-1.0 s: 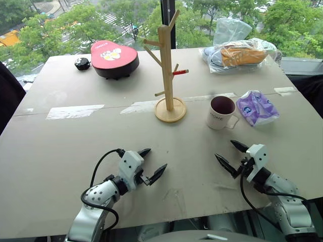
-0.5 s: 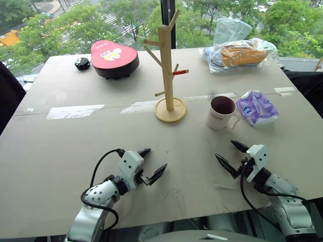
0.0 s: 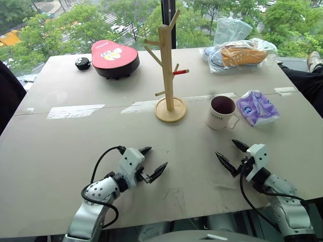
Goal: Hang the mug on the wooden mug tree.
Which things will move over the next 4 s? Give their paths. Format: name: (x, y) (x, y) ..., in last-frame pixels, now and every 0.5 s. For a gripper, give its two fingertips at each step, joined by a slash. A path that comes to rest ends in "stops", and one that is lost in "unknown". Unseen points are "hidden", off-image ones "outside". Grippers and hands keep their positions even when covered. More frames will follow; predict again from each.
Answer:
pale pink mug: (222, 113) (222, 113) (224, 120) (221, 114) (200, 93) (190, 83) (187, 82) (182, 88) (181, 89)
left gripper: (152, 147)/(168, 162) (176, 126)/(191, 147) (176, 126)/(191, 148) (163, 108)/(184, 124) (158, 102)/(182, 115) (153, 100)/(179, 112) (153, 100)/(179, 112) (152, 117)/(175, 130) (151, 141)/(171, 152)
right gripper: (232, 140)/(216, 151) (245, 117)/(226, 124) (239, 120)/(235, 124) (235, 102)/(233, 105) (206, 71)/(205, 77) (192, 58)/(192, 66) (184, 46)/(187, 70) (203, 79)/(198, 104) (221, 133)/(210, 147)

